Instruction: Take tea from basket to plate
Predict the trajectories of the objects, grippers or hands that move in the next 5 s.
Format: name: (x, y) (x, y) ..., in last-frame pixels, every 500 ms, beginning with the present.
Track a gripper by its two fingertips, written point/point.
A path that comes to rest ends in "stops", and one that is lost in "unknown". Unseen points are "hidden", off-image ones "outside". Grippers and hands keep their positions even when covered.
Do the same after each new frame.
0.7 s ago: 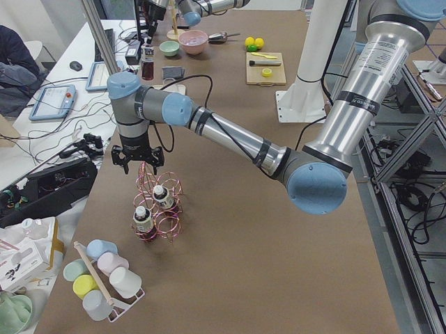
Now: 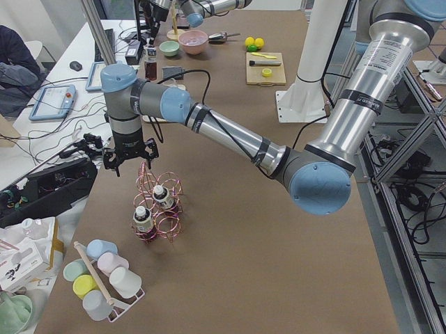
dark tea bottle with white cap: (151, 63) (156, 67) (162, 72) (164, 75) stops
robot's left gripper: (120, 175)/(148, 168) (125, 181)/(139, 161) (136, 192)/(140, 169) (149, 216)/(150, 191) (158, 227)/(158, 201) (161, 240)/(161, 214) stops
robot's right gripper: (152, 46)/(152, 45) (157, 54)/(158, 53) (162, 60)/(162, 58) (164, 62)/(165, 60) (162, 63)/(163, 61) (161, 63)/(163, 61) (162, 63)/(163, 61) (162, 63)/(163, 61) (161, 63)/(163, 60) (161, 62)/(163, 57) (164, 60)/(166, 55)

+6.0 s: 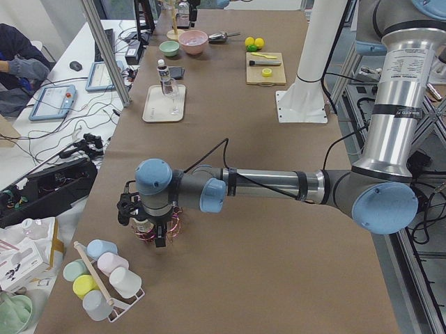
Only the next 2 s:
robot's right gripper: (193, 30)/(191, 24) (209, 16)/(206, 11) (221, 14)/(220, 9) (223, 14)/(222, 9) (224, 13)/(224, 8)

